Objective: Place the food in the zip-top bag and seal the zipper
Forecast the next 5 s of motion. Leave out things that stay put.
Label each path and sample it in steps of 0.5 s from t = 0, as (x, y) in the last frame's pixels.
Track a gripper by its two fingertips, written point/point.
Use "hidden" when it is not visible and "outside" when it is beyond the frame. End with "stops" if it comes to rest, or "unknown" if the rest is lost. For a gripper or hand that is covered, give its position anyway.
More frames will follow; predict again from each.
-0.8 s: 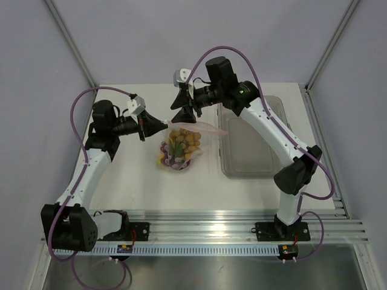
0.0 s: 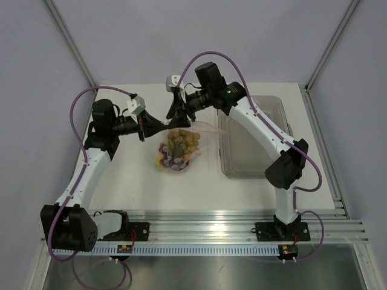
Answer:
clear zip-top bag of fruit: (183, 144) (183, 144) (183, 145) (182, 148) (182, 148) (181, 148) (178, 147) (177, 145) (181, 142) (187, 138) (194, 134)
robot's left gripper: (168, 126)/(168, 126) (168, 126)/(168, 126) (168, 127)/(168, 127) (168, 129)/(168, 129) (165, 126)/(165, 126) (162, 123)/(162, 123) (161, 121)/(161, 121) (160, 120)/(160, 120) (156, 99)/(156, 99) (137, 96)/(154, 108) (117, 115)/(138, 114)
robot's right gripper: (167, 128)/(166, 119) (166, 127)/(165, 123) (165, 125)/(165, 125) (170, 128)/(170, 128) (184, 131)/(184, 131) (206, 140)/(206, 140) (216, 146)/(216, 146) (219, 147)/(219, 147) (211, 119)/(211, 119) (192, 146)/(195, 135) (225, 112)/(249, 104)

